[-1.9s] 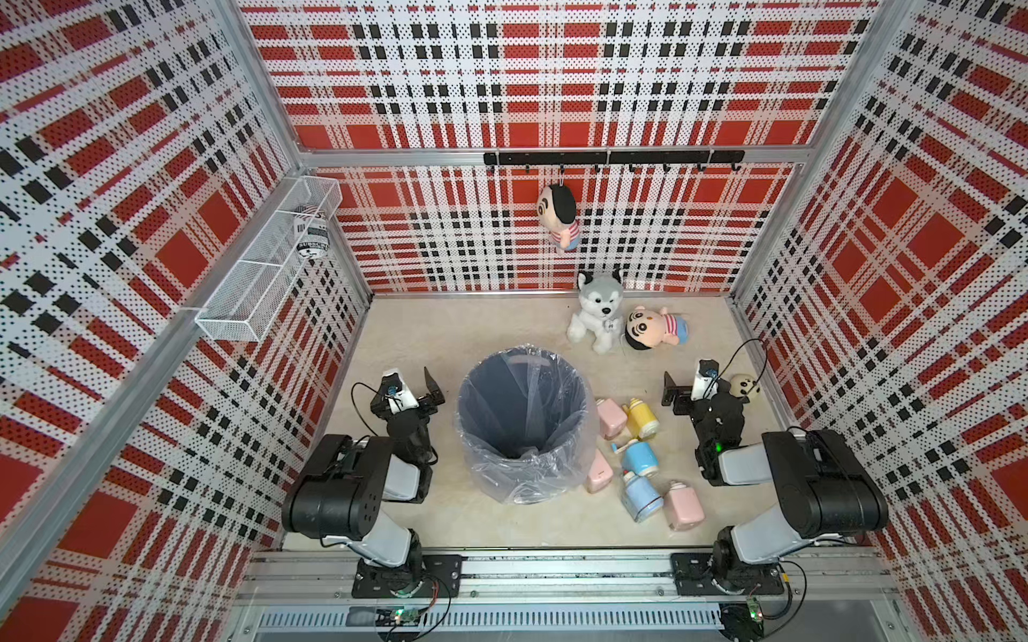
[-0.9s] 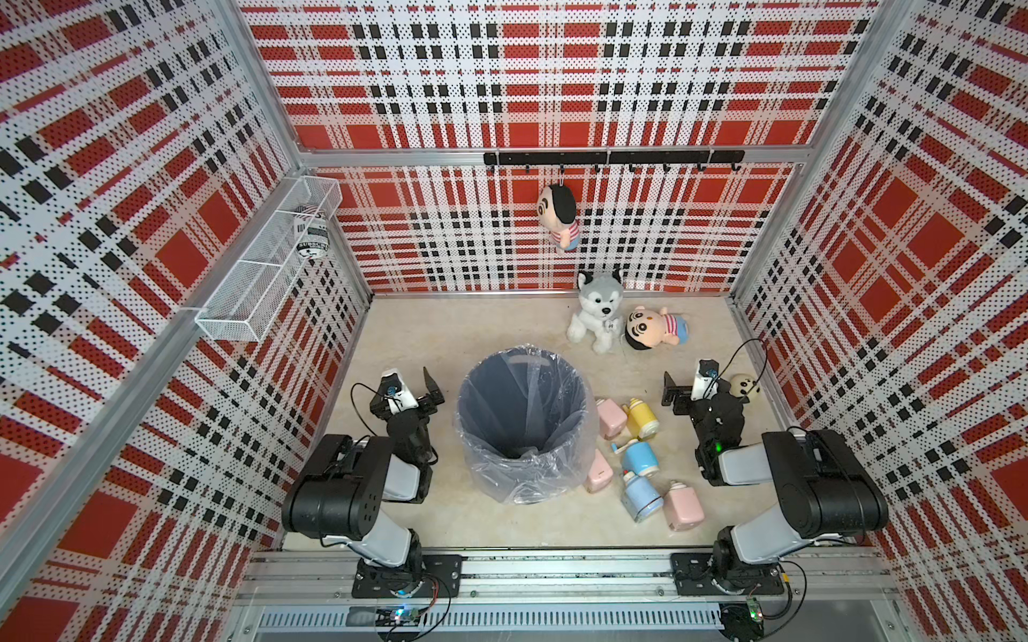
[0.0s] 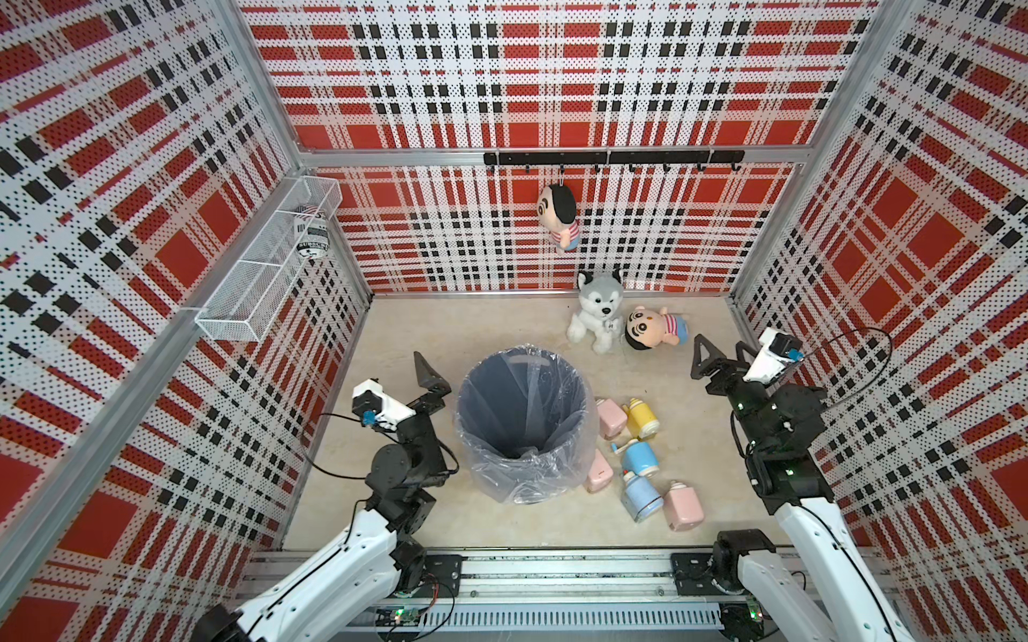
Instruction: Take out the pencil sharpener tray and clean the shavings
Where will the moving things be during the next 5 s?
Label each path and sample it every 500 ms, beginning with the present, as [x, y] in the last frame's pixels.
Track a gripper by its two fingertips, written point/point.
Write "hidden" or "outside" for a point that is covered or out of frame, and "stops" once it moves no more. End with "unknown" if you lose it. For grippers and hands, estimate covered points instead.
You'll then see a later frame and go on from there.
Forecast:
grey trash bin with plastic liner: [524, 422] [524, 422] [524, 422] [524, 422] [482, 388] [469, 372] [456, 356] stops
robot's left gripper: [375, 378]/[417, 353] [373, 392]/[405, 370] [388, 401]/[417, 376] [376, 396]/[403, 368] [370, 396]/[397, 370] [368, 397]/[396, 372] [382, 389]/[414, 369] [481, 414]/[518, 408] [527, 432]/[570, 423] [572, 448]/[613, 431] [562, 462]/[601, 444]
robot's right gripper: [694, 338]/[732, 345] [638, 390]/[661, 389] [600, 450]/[620, 433] [562, 473]/[590, 449] [519, 434]/[552, 415] [500, 402]/[534, 389] [517, 417]/[550, 401] [557, 414]/[595, 401] [606, 404]/[647, 400] [628, 407]/[670, 409] [636, 412]/[678, 415]

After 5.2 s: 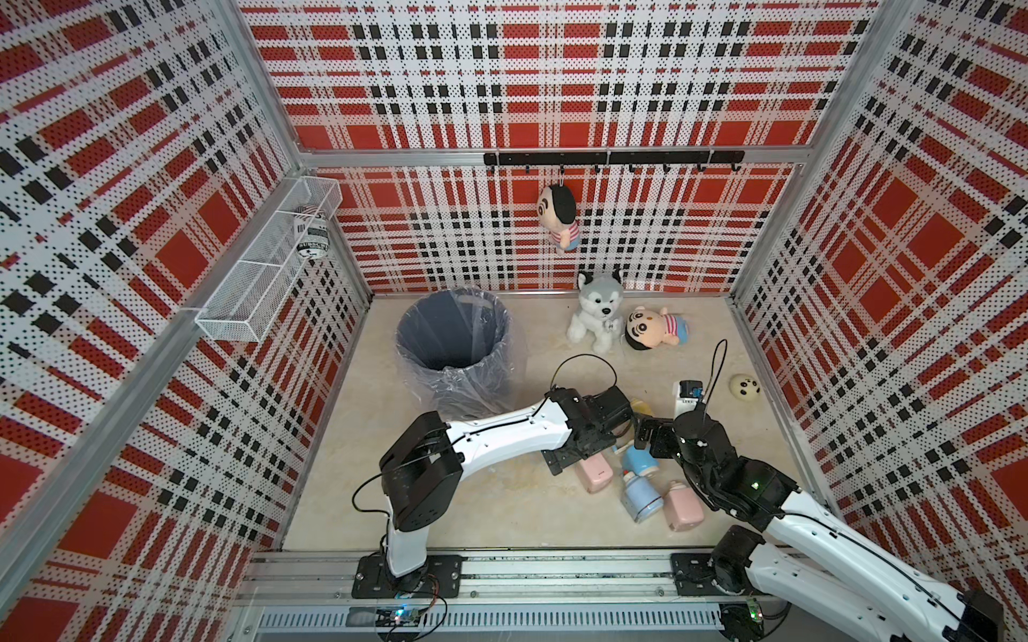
grey trash bin with plastic liner: [456, 356] [456, 356] [456, 356] [456, 356] [456, 356] [453, 346] [448, 334] [448, 326] [448, 319] stops
pink pencil sharpener: [594, 470] [594, 470] [594, 470] [567, 473] [540, 476] [507, 460] [472, 438] [471, 443] [469, 449] [462, 460] [456, 464]
robot's left gripper: [560, 461]/[598, 441] [571, 473]/[604, 454] [575, 473]/[602, 459] [576, 472]/[598, 460] [531, 475]/[552, 459] [478, 469]/[496, 449] [456, 439]/[474, 422] [468, 432]/[487, 416] [457, 453]/[474, 432] [444, 469]/[460, 447] [442, 470]/[458, 448]
robot's right gripper: [636, 415]/[678, 417] [638, 418]/[680, 421] [640, 420]/[681, 423] [636, 423]/[677, 425] [602, 434]/[637, 424] [574, 445]/[606, 426] [570, 440]/[602, 422] [561, 440]/[592, 421] [519, 473]/[547, 442] [483, 482]/[506, 447] [469, 492]/[491, 452]

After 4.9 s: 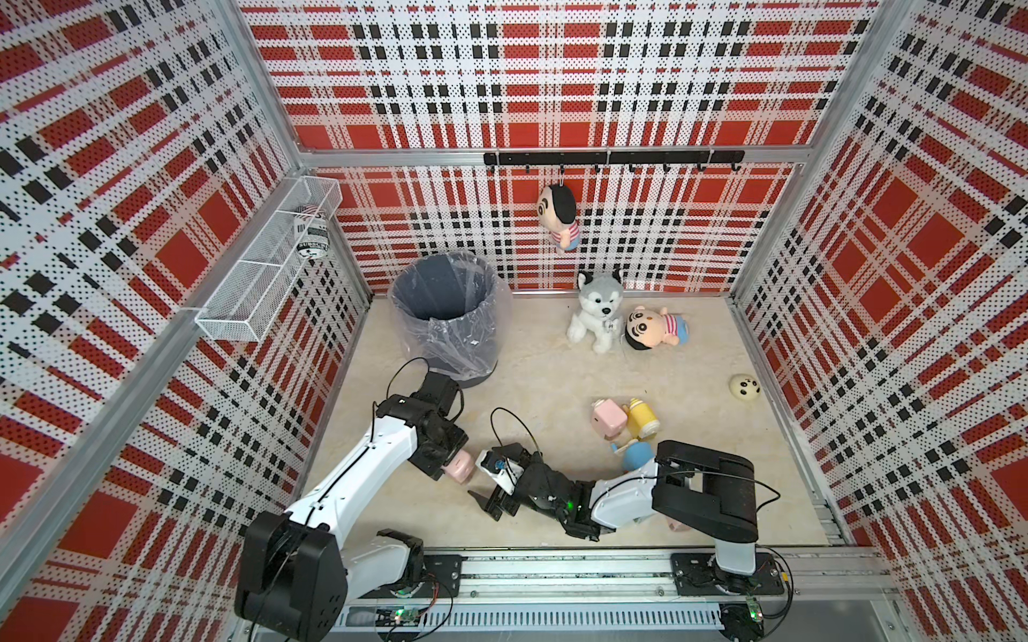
pink pencil sharpener: [456, 464] [456, 464] [456, 464] [456, 465] [456, 465] [456, 467] [455, 467] [453, 465] [452, 465] [450, 465] [434, 463]
robot's left gripper: [442, 470]/[458, 448] [443, 471]/[459, 449] [444, 471]/[460, 450] [444, 473]/[460, 451] [444, 474]/[459, 451] [443, 475]/[458, 452] [442, 475]/[457, 452] [438, 474]/[453, 451] [438, 474]/[453, 451] [438, 474]/[452, 451] [409, 472]/[423, 448]
robot's right gripper: [470, 493]/[492, 451] [463, 487]/[482, 453] [463, 487]/[480, 458] [461, 488]/[478, 459] [462, 486]/[478, 462] [463, 486]/[477, 464] [467, 490]/[480, 467] [460, 490]/[482, 457] [456, 490]/[476, 460] [458, 488]/[473, 465] [471, 494]/[485, 471]

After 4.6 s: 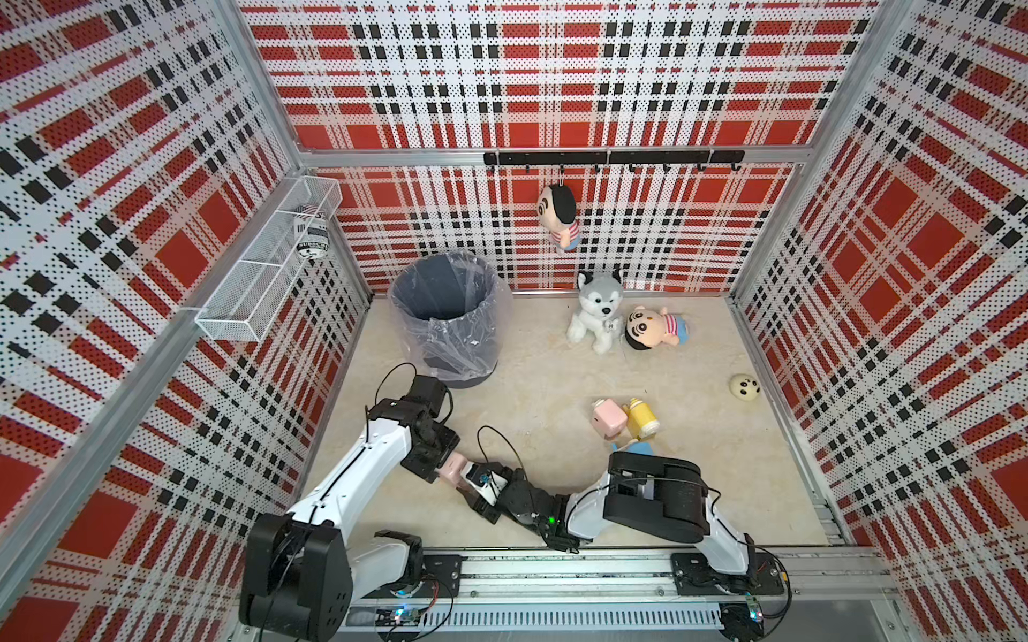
pink pencil sharpener: [450, 465] [430, 462] [410, 459] stops
translucent shavings tray: [464, 478] [464, 473] [464, 469] [452, 434] [442, 391] [434, 338] [429, 310] [437, 290] [448, 284] [448, 291] [447, 294]
robot's left gripper: [436, 474]/[450, 451] [401, 472]/[415, 446] [385, 470]/[403, 439] [372, 454]/[394, 415] [345, 425]/[369, 381] [347, 393]/[367, 351] [350, 390]/[370, 348] [354, 395]/[373, 354] [353, 381]/[373, 341] [342, 347]/[366, 309] [352, 302]/[382, 271]
robot's right gripper: [459, 489]/[474, 466] [470, 493]/[485, 471] [462, 483]/[477, 460] [447, 458]/[465, 436] [433, 405]/[455, 388] [419, 323]/[446, 316] [414, 306]/[437, 309] [430, 281]/[443, 297] [442, 275]/[444, 298] stops

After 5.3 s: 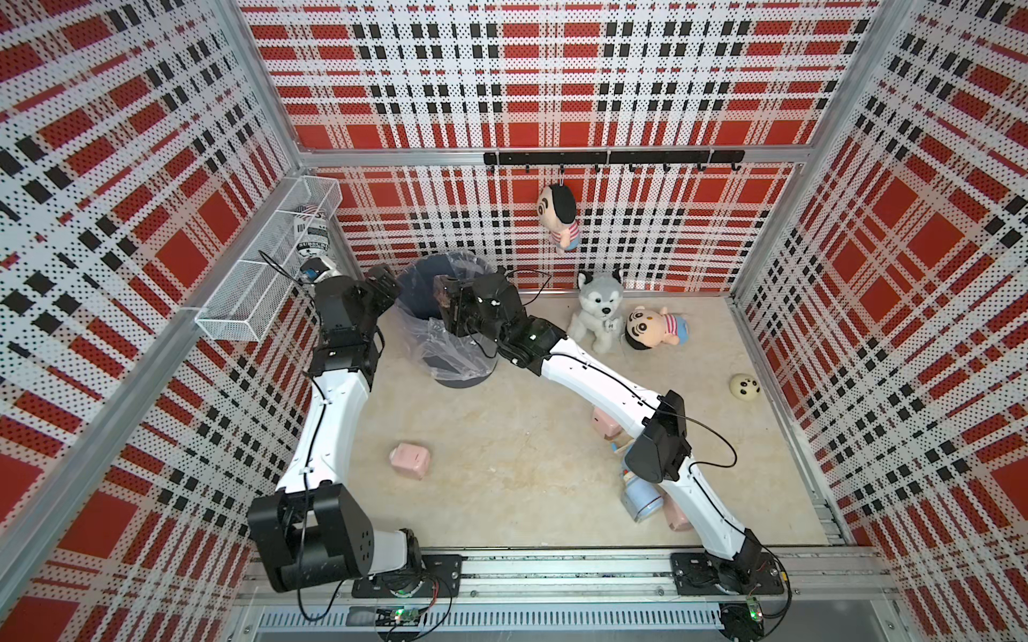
robot's left gripper: [357, 292]/[388, 266] [381, 292]/[410, 270] [404, 309]/[430, 289] [383, 317]/[408, 294] [370, 334]/[395, 308] [368, 342]/[394, 315] stops

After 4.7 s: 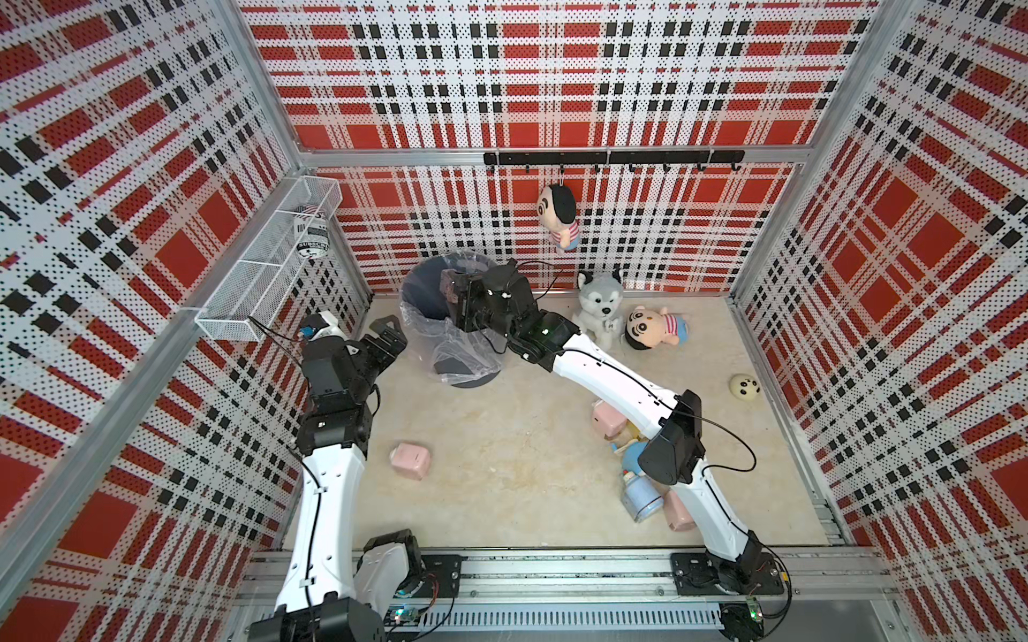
translucent shavings tray: [451, 286] [451, 285] [452, 285] [455, 289] [462, 293] [486, 304] [545, 361] [542, 403] [506, 430] [470, 458] [454, 473]
robot's left gripper: [368, 345]/[397, 319] [369, 348]/[398, 321] [372, 348]/[400, 321] [373, 349]/[401, 321] [374, 350]/[403, 324] [389, 346]/[421, 325] [432, 370]/[467, 354] [445, 394]/[479, 379] [414, 403]/[442, 381] stops
robot's right gripper: [451, 273]/[449, 298] [451, 283]/[449, 308] [450, 279]/[447, 304] [451, 263]/[446, 288] [453, 283]/[450, 307] [474, 296]/[483, 317] [543, 366]/[560, 373] [545, 412]/[564, 409] [512, 450]/[529, 435] [468, 478]/[480, 456] [448, 489]/[461, 464]

